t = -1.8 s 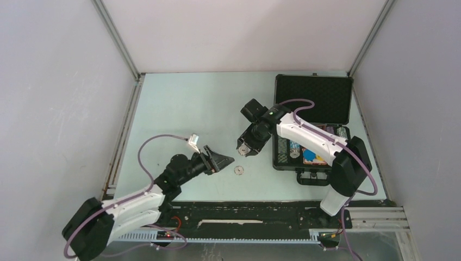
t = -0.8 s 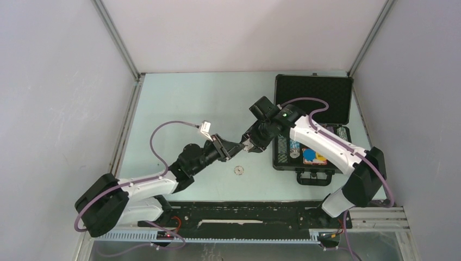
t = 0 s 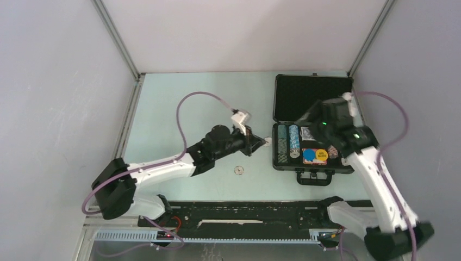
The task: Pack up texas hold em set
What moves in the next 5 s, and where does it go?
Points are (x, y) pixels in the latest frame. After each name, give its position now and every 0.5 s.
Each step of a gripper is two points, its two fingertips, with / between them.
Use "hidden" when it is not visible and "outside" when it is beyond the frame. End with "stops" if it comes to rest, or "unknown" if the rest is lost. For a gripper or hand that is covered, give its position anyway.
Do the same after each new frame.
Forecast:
robot's left gripper: (264, 141)/(265, 141) (296, 149)/(296, 150) (295, 154)/(295, 154) (293, 147)/(296, 154) (255, 126)/(267, 141) (175, 113)/(199, 119) (155, 118)/(180, 118) stops
robot's right gripper: (298, 122)/(314, 137) (325, 126)/(342, 139) (325, 124)/(341, 136) (323, 124)/(339, 136) (307, 128)/(324, 137) (245, 169)/(263, 164) (235, 171)/(254, 164) (233, 174)/(248, 168) (234, 173)/(245, 169) stops

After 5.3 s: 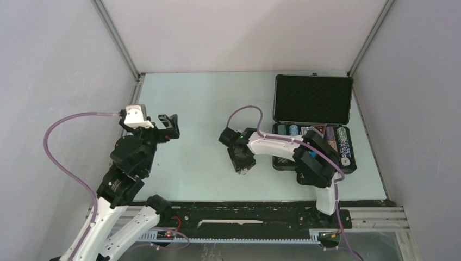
white poker chip: (243, 170) hidden hidden hidden hidden hidden (248, 152) (272, 153) (296, 154) (296, 154) hidden
robot's left gripper: (151, 117)/(175, 114) (185, 113)/(200, 108) (229, 140)/(237, 138) (237, 150)/(241, 149) (241, 155)/(243, 155) (244, 156)/(244, 156) (245, 152)/(245, 152) (277, 158)/(277, 158) (297, 155)/(297, 155) (294, 155)/(294, 156) (292, 152)/(294, 159)
robot's right gripper: (241, 170)/(248, 168) (249, 163)/(256, 160) (248, 158)/(254, 154) (244, 158)/(251, 153) (243, 158)/(249, 153) (243, 159)/(249, 154) (261, 150)/(280, 142) (320, 138)/(342, 144) (326, 143)/(347, 149) (321, 144)/(342, 149) (313, 145)/(334, 148)

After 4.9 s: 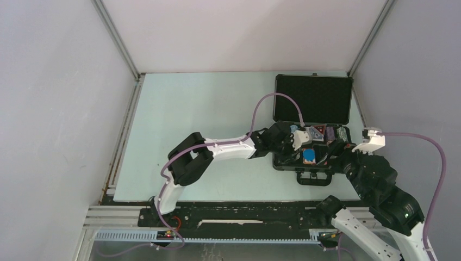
robot's left gripper: (293, 154)/(295, 158) (275, 123)/(285, 140) (255, 86)/(267, 83) (271, 77)/(281, 74) (273, 78)/(282, 75) (277, 83)/(283, 80) (287, 86)/(294, 88) (271, 80)/(284, 79) (278, 93)/(286, 88) (279, 93)/(286, 93) (280, 101)/(291, 107)
robot's right gripper: (315, 145)/(336, 148) (313, 145)/(334, 148) (301, 142)/(322, 145) (302, 139)/(323, 143) (302, 134)/(323, 139) (304, 134)/(325, 140) (313, 137)/(333, 143) (315, 139)/(336, 145) (315, 136)/(336, 142) (317, 137)/(338, 144) (327, 142)/(347, 149)

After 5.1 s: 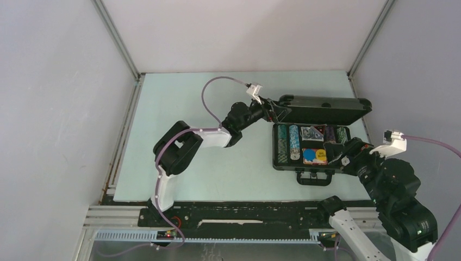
black poker case: (317, 136) (315, 148) (314, 148) (314, 148) (308, 140) (300, 131) (298, 128) (295, 125) stops
robot's left gripper: (279, 103)/(291, 109) (275, 129)/(287, 140) (271, 141)/(282, 151) (263, 144)/(276, 148) (260, 144)/(271, 146) (253, 143)/(264, 145) (268, 127)/(276, 128) (280, 126)/(286, 127) (275, 122)/(281, 123) stops
robot's right gripper: (327, 142)/(347, 149) (329, 146)/(349, 153) (316, 144)/(337, 150) (324, 156)/(335, 173) (319, 155)/(324, 168) (302, 137)/(307, 148) (296, 134)/(303, 143) (296, 146)/(304, 154) (296, 150)/(304, 158) (294, 149)/(299, 156) (294, 148)/(298, 154)

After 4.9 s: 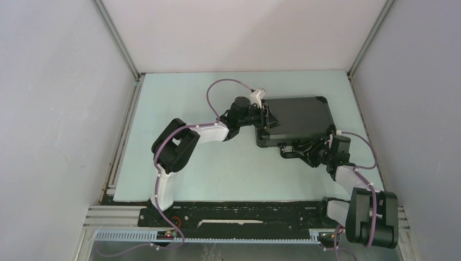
robot's right gripper: (294, 148)/(298, 154) (296, 146)/(300, 153) (293, 150)/(298, 158) (295, 144)/(297, 148) (294, 140)/(297, 145) (294, 137)/(296, 142) (295, 130)/(299, 135) (299, 146)/(301, 147) (297, 149)/(297, 149) stops

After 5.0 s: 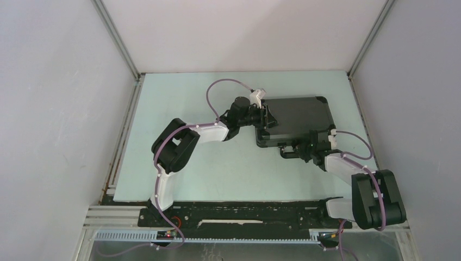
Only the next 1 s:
robot's left gripper: (274, 122)/(279, 123) (266, 124)/(274, 127) (230, 108)/(246, 118)
robot's right gripper: (295, 149)/(295, 149) (296, 137)/(304, 141) (307, 144)/(322, 138)

